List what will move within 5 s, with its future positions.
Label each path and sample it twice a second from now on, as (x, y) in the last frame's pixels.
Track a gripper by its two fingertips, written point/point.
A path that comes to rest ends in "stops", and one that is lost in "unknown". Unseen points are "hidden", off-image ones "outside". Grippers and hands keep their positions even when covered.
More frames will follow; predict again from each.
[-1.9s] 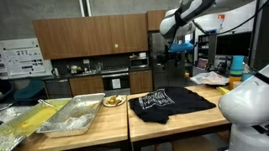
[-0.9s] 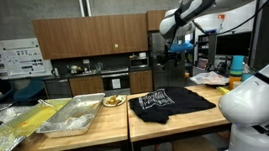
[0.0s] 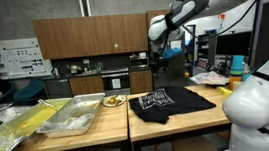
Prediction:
gripper: (164, 75)/(156, 79) (159, 79)/(153, 84) (153, 84)/(149, 88) (150, 89)/(149, 93) (150, 94)/(150, 97) (149, 98)/(150, 100) (150, 100)/(151, 102) (150, 100)/(151, 102) (147, 101)/(147, 104) (144, 111)/(143, 114) (143, 115)/(142, 119)

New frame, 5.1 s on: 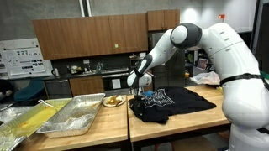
black printed T-shirt: (168, 103) (168, 104) (168, 103) (169, 100) (169, 97) stops
gripper: (143, 116)/(142, 118) (142, 118)/(142, 118) (142, 112)/(141, 113) (145, 97)/(144, 97) (151, 84)/(150, 84) (156, 76)/(155, 76) (161, 75)/(161, 74) (162, 79)/(161, 78) (153, 78)/(152, 78) (150, 81)/(148, 81) (151, 83)/(147, 84)

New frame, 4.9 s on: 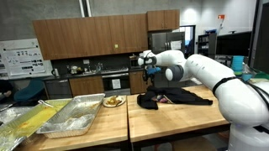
gripper: (152, 82)/(147, 84) (151, 83)/(145, 85) (150, 85)/(146, 87) (150, 86)/(146, 87) (140, 87)/(135, 89) (136, 90)/(130, 93) (138, 92)/(131, 95) (140, 96)/(133, 100) (140, 100)/(135, 102) (137, 98)/(137, 98) (139, 89)/(139, 89)

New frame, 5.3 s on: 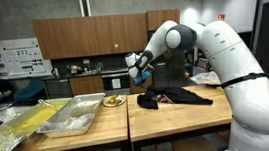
gripper: (142, 87)/(142, 88) (147, 92)/(141, 95) (147, 96)/(138, 98) (145, 96)/(136, 98) (143, 94)/(134, 95) (142, 94)/(133, 95) (142, 95)/(133, 97) (142, 95)/(133, 97) (143, 96)/(134, 96) (144, 97)/(136, 98) (142, 100)/(138, 100)

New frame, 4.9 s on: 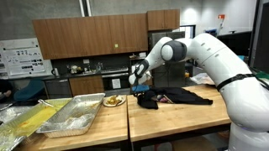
gripper: (143, 99)/(138, 100) (139, 101)/(139, 101) (136, 103)/(135, 103) (132, 98)/(132, 98) (138, 85)/(138, 85) (154, 70)/(154, 71) (168, 70)/(168, 70) (177, 78)/(176, 78) (178, 84)/(178, 84) (180, 84)/(176, 85) (176, 78)/(168, 78)

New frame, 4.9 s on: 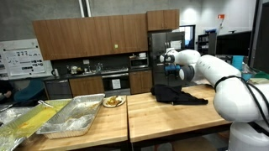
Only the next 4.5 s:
black printed T-shirt: (175, 96) (175, 96) (175, 96) (176, 97) (177, 98) (178, 99) (178, 99) (178, 99) (176, 99) (170, 98)
gripper: (176, 79)/(169, 79) (172, 79)/(164, 79) (171, 88)/(163, 89) (172, 93)/(164, 95) (171, 94)/(164, 95) (172, 90)/(168, 92) (171, 85)/(168, 87) (169, 89)/(162, 90) (161, 94)/(154, 95) (147, 96)/(140, 97)

